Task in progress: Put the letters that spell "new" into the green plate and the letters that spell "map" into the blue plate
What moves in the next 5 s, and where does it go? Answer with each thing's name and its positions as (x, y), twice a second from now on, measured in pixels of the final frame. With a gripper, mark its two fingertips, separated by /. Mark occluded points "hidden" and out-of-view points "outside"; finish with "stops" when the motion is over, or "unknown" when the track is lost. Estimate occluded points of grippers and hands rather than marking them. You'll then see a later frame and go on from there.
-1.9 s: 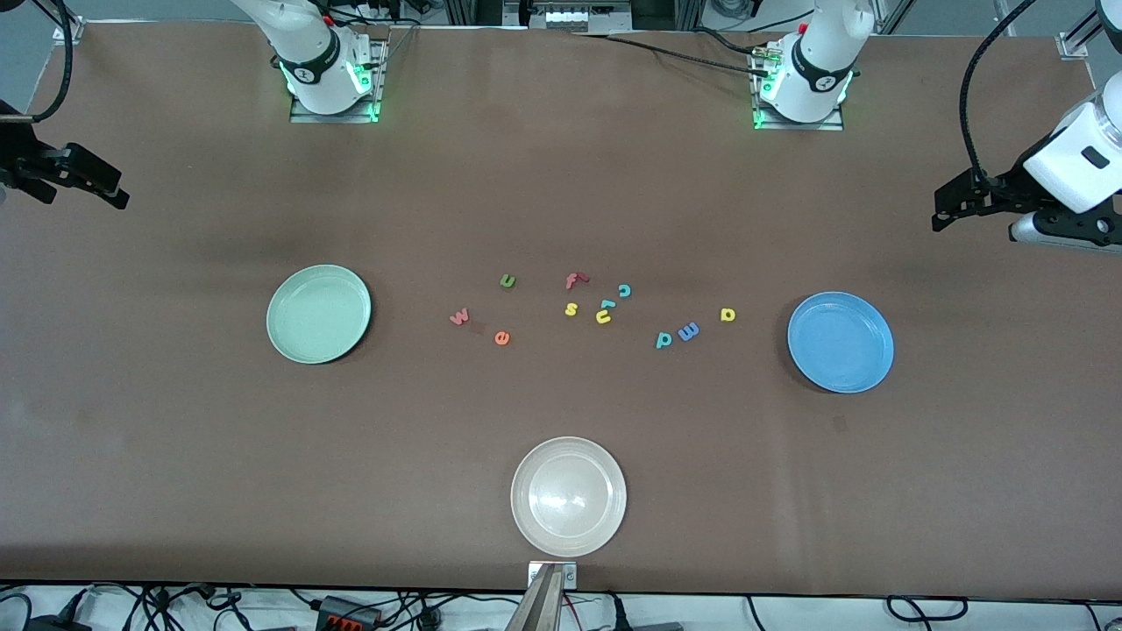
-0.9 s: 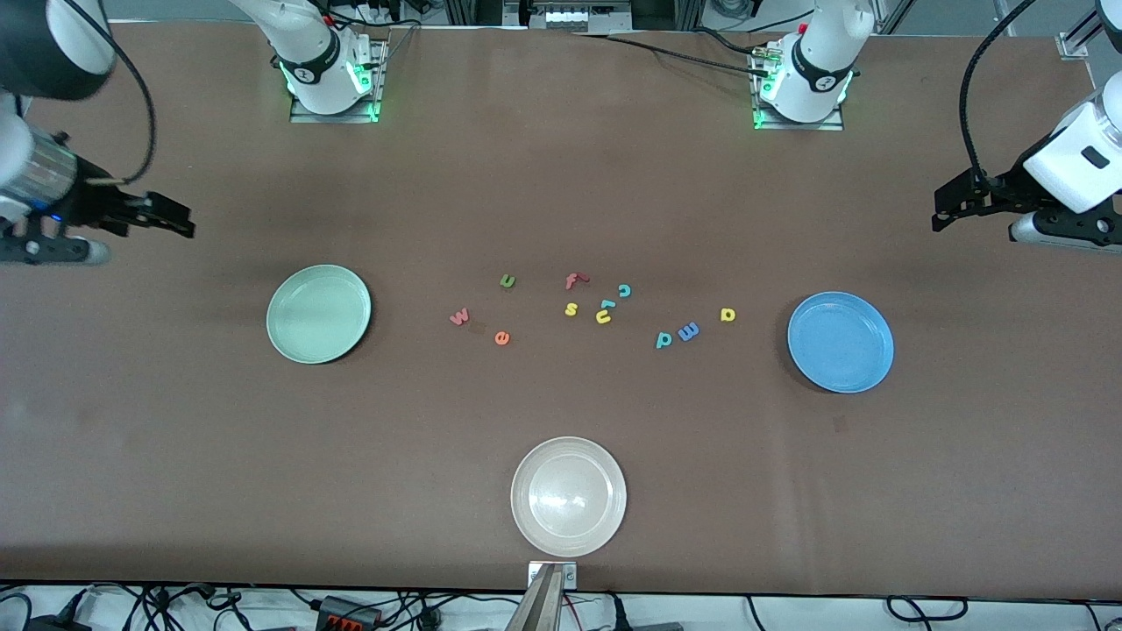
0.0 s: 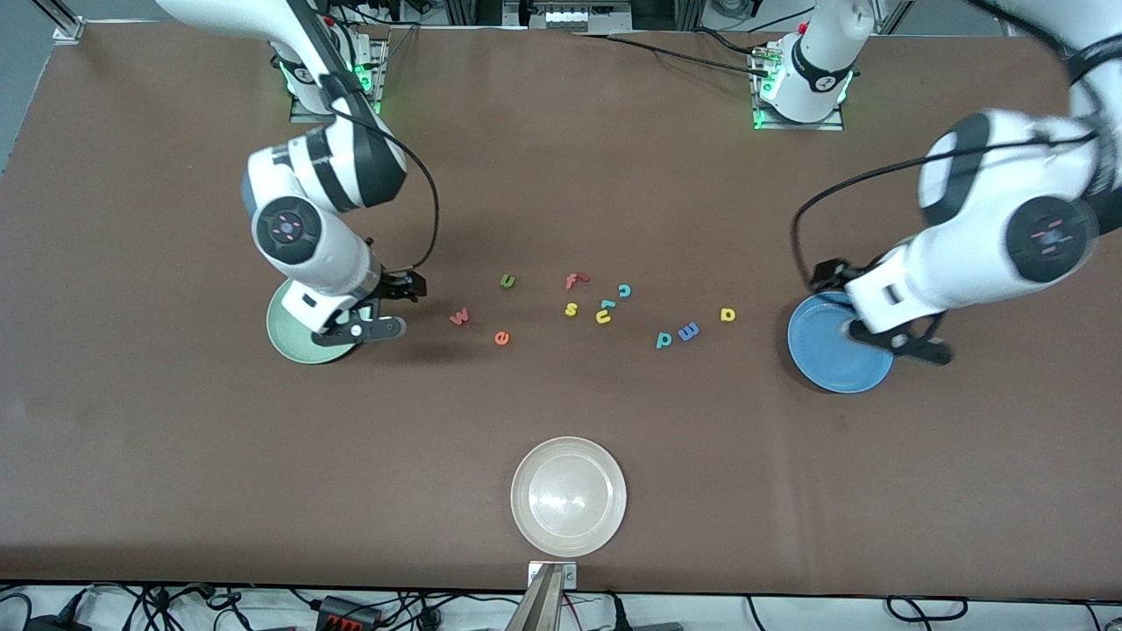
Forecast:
blue letter m: (687, 330) (687, 330) hidden hidden hidden hidden hidden hidden (824, 340) stops
robot's left gripper: (823, 284)/(881, 301) (729, 319)/(775, 348) (692, 310)/(721, 348) (672, 314)/(697, 348) (677, 326)/(686, 338) (714, 322)/(723, 333) (815, 331)/(827, 341) (818, 328)/(840, 344) (766, 309)/(811, 329) (716, 308)/(761, 319) (717, 309)/(749, 315)
robot's right gripper: (359, 304)/(411, 297) (401, 309)/(447, 320) (421, 311)/(451, 341) (452, 315)/(467, 335) (455, 316)/(469, 337) (447, 311)/(462, 334) (452, 306)/(467, 329) (452, 306)/(467, 328) (453, 310)/(467, 331) (455, 319)/(462, 329) (395, 312)/(404, 321)

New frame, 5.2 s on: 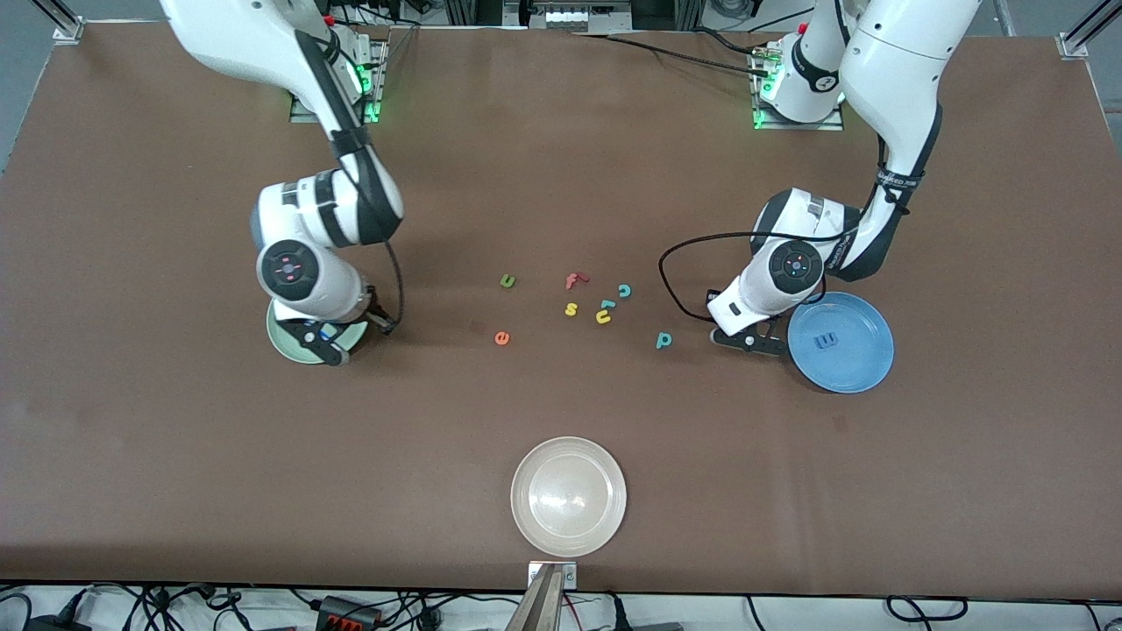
robot's left gripper: (721, 310)/(742, 314) (725, 312)/(738, 315) (780, 311)/(795, 313) (855, 322)/(868, 326) (828, 316)/(869, 331) (741, 316)/(788, 337) (652, 321)/(697, 333) (654, 334)/(681, 341) (658, 338)/(671, 341) (701, 339)/(715, 342) (823, 346)/(838, 351)
robot's right gripper: (369, 309)/(379, 317) (315, 305)/(326, 311) (306, 300)/(331, 314) (332, 324)/(378, 339) (401, 349)/(450, 352) (456, 353)/(496, 351) (479, 346)/(512, 346) (483, 345)/(512, 346) (485, 341)/(513, 342) stops

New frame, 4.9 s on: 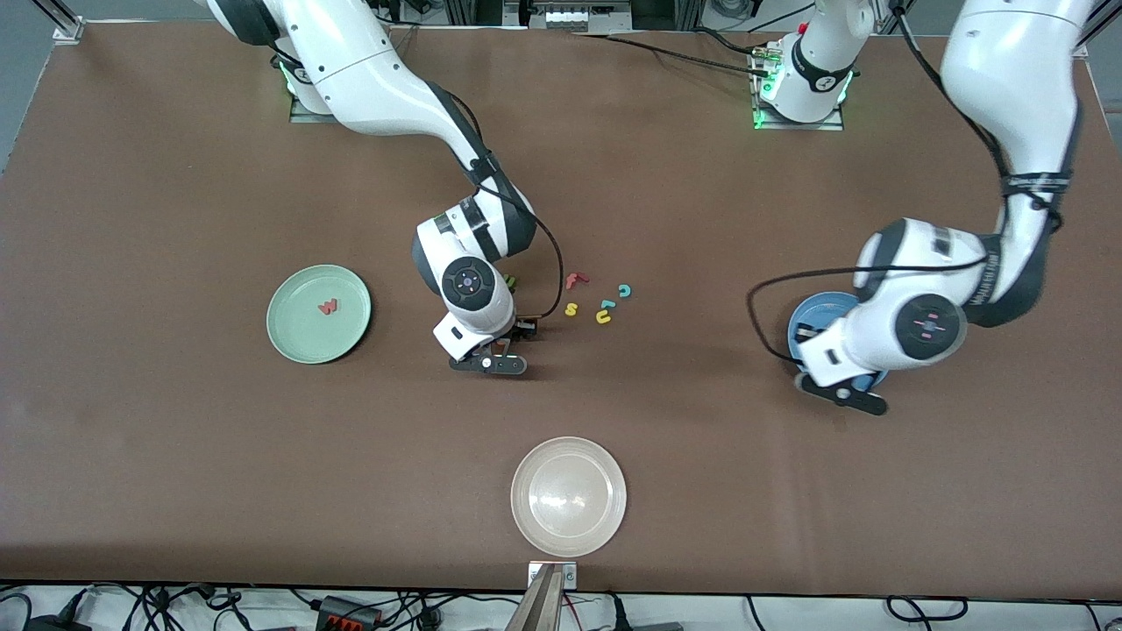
robot's left gripper: (812, 345)/(826, 349) (842, 352)/(855, 358) (835, 348)/(866, 362) (856, 331)/(909, 355) (911, 303)/(980, 324) (940, 266)/(1013, 266) (929, 216)/(999, 215) (922, 224)/(992, 223) stops
robot's right gripper: (491, 335)/(515, 336) (495, 335)/(509, 336) (459, 347)/(472, 349) (356, 327)/(370, 330) (339, 290)/(353, 293) (339, 288)/(352, 291) (327, 294)/(365, 303) (404, 295)/(451, 299) (469, 283)/(499, 296) (494, 280)/(519, 296) (494, 276)/(518, 291)

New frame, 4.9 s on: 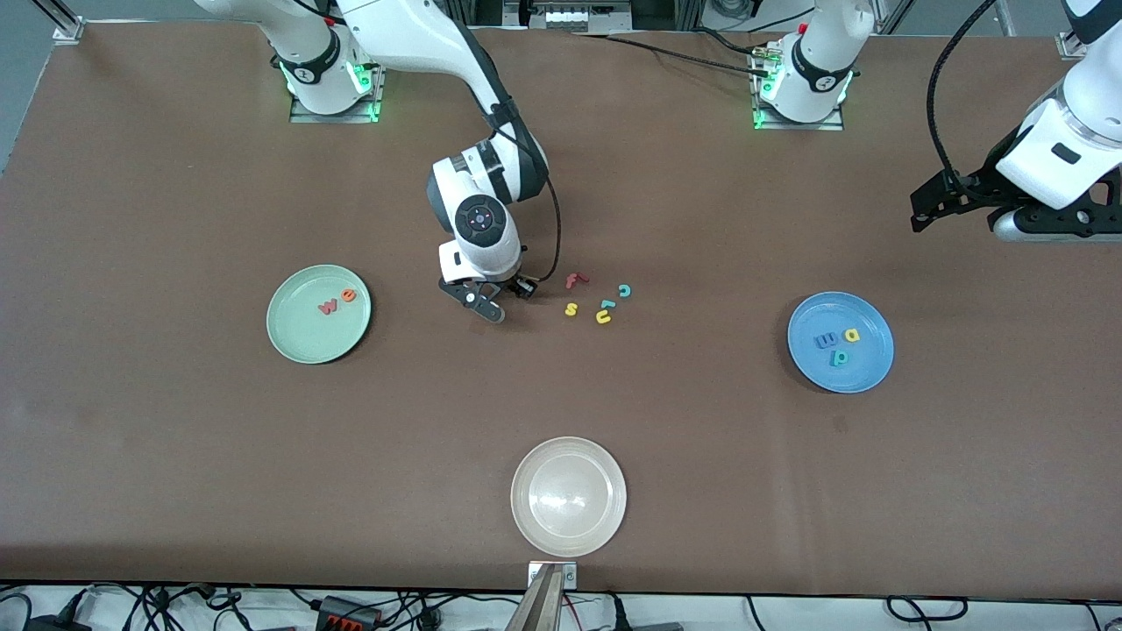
robot's right gripper: (493, 276)/(518, 292) (501, 275)/(518, 286) (504, 277)/(517, 285) (478, 299)/(489, 305) (323, 311)/(336, 313) (304, 289)/(317, 292) (301, 289)/(314, 292) (291, 293)/(319, 298) (280, 292)/(327, 301) (275, 310)/(323, 318) (261, 346)/(313, 349)

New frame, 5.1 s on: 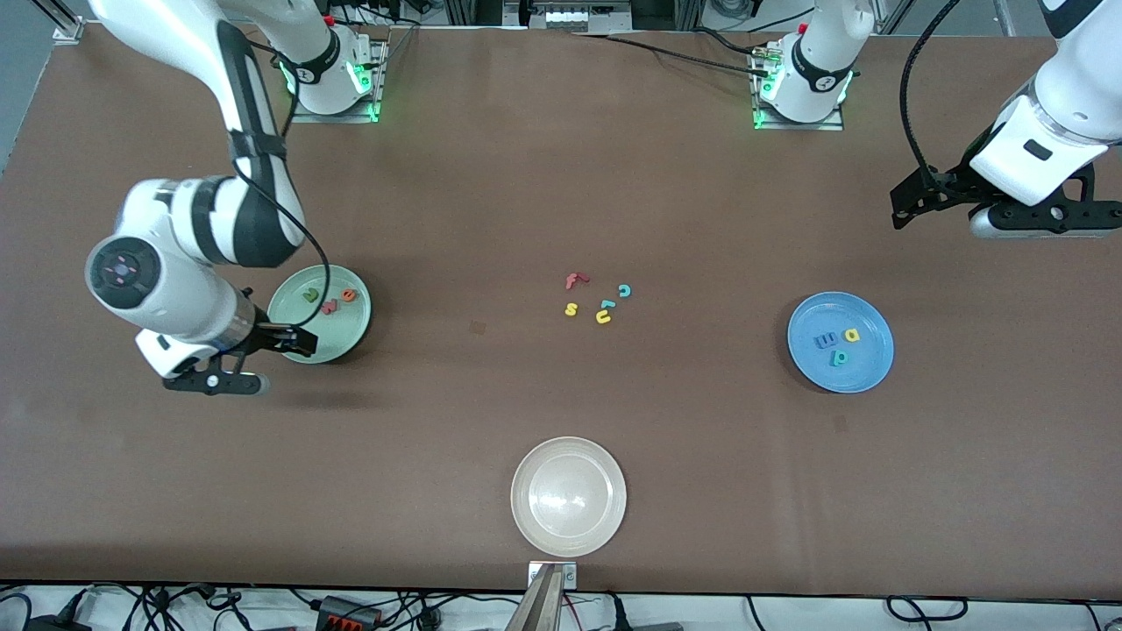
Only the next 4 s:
robot's right gripper: (250, 348)/(305, 351) (103, 311)/(163, 321) (11, 274)/(84, 283) (22, 245)/(92, 253) (36, 230)/(105, 236) (49, 209)/(116, 214) (53, 207)/(120, 212) (59, 210)/(126, 215) (61, 214)/(127, 218)

